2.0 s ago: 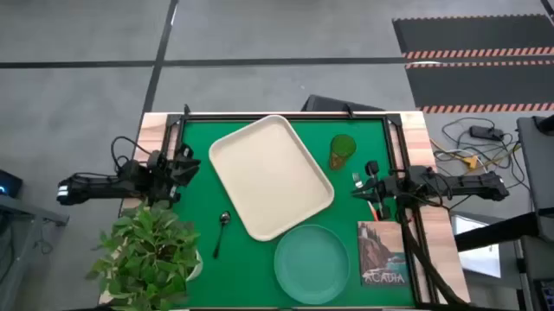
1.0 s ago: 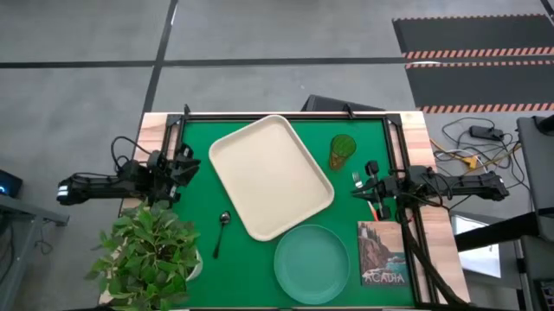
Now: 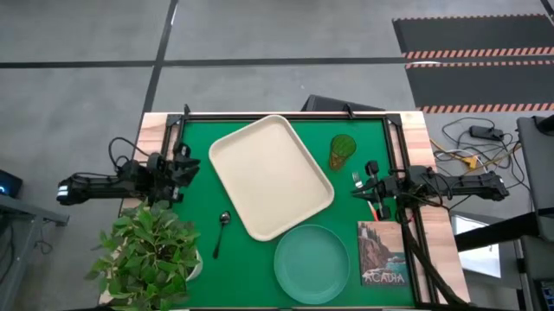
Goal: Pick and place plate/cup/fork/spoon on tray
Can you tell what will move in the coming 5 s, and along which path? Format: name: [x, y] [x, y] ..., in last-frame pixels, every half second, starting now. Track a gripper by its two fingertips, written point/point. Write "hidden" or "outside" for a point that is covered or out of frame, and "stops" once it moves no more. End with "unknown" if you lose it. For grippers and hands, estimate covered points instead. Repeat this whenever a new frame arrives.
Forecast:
black spoon: [222, 234] [222, 234] [222, 234] [222, 234] [222, 234] [222, 234] [222, 234] [222, 234] [220, 232] [227, 221] [251, 200]
robot's left gripper: [202, 162]/[201, 167] [200, 161]/[200, 167] [211, 158]/[211, 162] [234, 171]/[234, 174] [229, 184]/[231, 185] [218, 206]/[221, 207] [219, 223]/[222, 225] [222, 229]/[226, 231] [223, 229]/[225, 230] [226, 221]/[227, 221] [254, 196]/[254, 196]
robot's right gripper: [349, 197]/[349, 196] [349, 197]/[349, 196] [350, 192]/[350, 191] [367, 171]/[366, 170] [359, 158]/[359, 157] [350, 152]/[350, 151] [350, 152]/[350, 151] [350, 152]/[350, 151] [350, 152]/[350, 151] [349, 153]/[349, 152] [341, 166]/[341, 164]

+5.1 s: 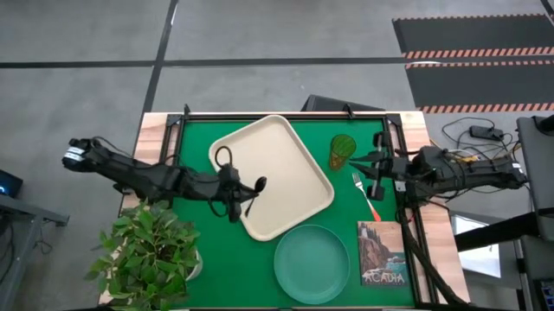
black spoon: [255, 196] [267, 192] [277, 211] [281, 206] [283, 203] [284, 202] [287, 201] [292, 175] [293, 146] [291, 137] [290, 137]
robot's left gripper: [259, 194]/[259, 194] [270, 192]/[270, 192] [279, 211]/[279, 211] [283, 206]/[283, 206] [285, 202]/[285, 202] [285, 201]/[285, 201] [287, 196]/[286, 198] [281, 172]/[282, 180] [280, 148]/[284, 156] [288, 136]/[294, 142] [291, 133]/[295, 138]
robot's right gripper: [338, 166]/[338, 165] [313, 177]/[313, 176] [299, 180]/[299, 179] [292, 182]/[291, 179] [291, 198]/[281, 185] [285, 202]/[280, 198] [286, 200]/[286, 200] [287, 175]/[287, 175] [298, 129]/[298, 129] [296, 126]/[296, 126] [297, 124]/[297, 124]

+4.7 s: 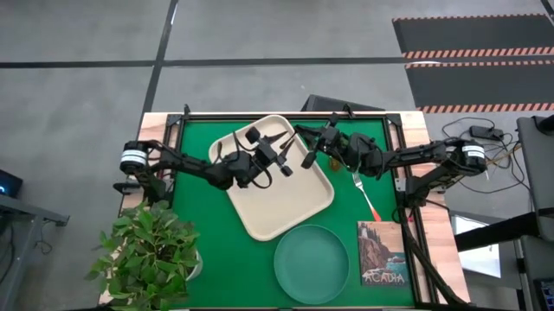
black spoon: [290, 137] [291, 137] [290, 137] [282, 139] [254, 143] [241, 142] [239, 146] stops
robot's left gripper: [287, 132]/[293, 138] [291, 132]/[294, 135] [293, 134]/[293, 134] [284, 139]/[284, 139] [249, 143]/[249, 143] [242, 141]/[242, 141] [240, 142]/[241, 142] [241, 139]/[243, 142] [257, 145]/[259, 149] [252, 140]/[254, 144] [252, 141]/[254, 145]
robot's right gripper: [296, 126]/[296, 126] [297, 124]/[297, 124] [297, 124]/[297, 124] [299, 127]/[304, 122] [313, 127]/[320, 119] [314, 129]/[320, 121] [314, 129]/[320, 121] [314, 131]/[320, 123] [322, 146]/[327, 138] [332, 161]/[336, 153] [329, 155]/[333, 148]

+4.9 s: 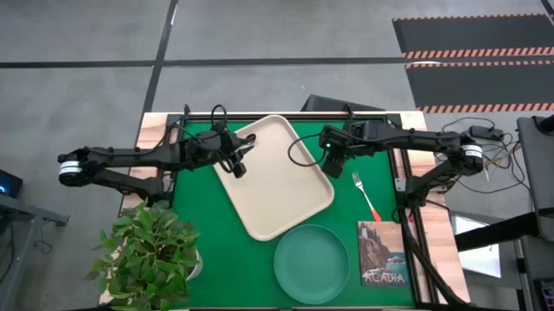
amber cup: [341, 151] [331, 150] [321, 150] [303, 142] [282, 130] [275, 124] stops
robot's right gripper: [329, 155]/[334, 147] [331, 156]/[331, 154] [327, 154]/[327, 154] [294, 143]/[294, 143] [279, 137]/[279, 137] [280, 132]/[280, 132] [278, 131]/[279, 126] [286, 137]/[288, 131] [297, 191]/[297, 184] [322, 232]/[322, 223] [327, 237]/[329, 227]

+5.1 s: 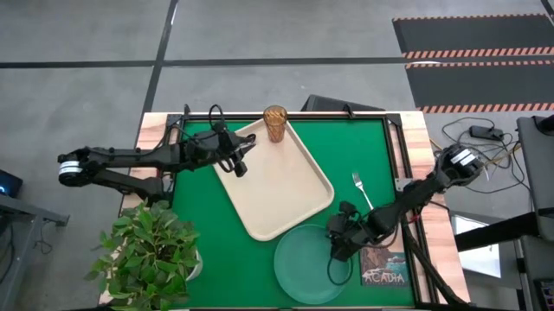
teal plate: [312, 264] [313, 269] [312, 265] [299, 230] [280, 188] [272, 183] stops
robot's right gripper: [325, 238]/[327, 229] [322, 239]/[322, 236] [323, 238]/[323, 238] [312, 197]/[312, 196] [297, 159]/[297, 159] [291, 160]/[291, 160] [290, 162]/[291, 162] [289, 163]/[293, 159] [308, 167]/[311, 162] [360, 200]/[366, 196] [359, 195]/[364, 192]

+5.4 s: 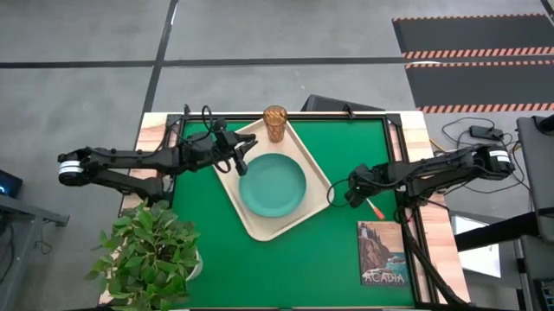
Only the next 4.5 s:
orange-handled fork: [366, 198] [349, 176] [325, 167] [301, 162] [282, 160] [271, 159] [268, 158] [266, 161] [262, 173] [262, 175]
robot's left gripper: [255, 136]/[257, 140] [255, 136]/[257, 140] [256, 138]/[258, 142] [263, 148]/[264, 152] [270, 154]/[271, 162] [272, 156]/[273, 170] [273, 152]/[274, 160] [273, 156]/[273, 156] [268, 175]/[268, 175] [269, 174]/[269, 174]
robot's right gripper: [358, 192]/[358, 191] [344, 170]/[344, 170] [319, 156]/[319, 156] [297, 157]/[297, 156] [276, 157]/[276, 157] [267, 154]/[267, 153] [266, 147]/[266, 147] [265, 151]/[267, 147] [273, 169]/[275, 157] [263, 171]/[264, 159]

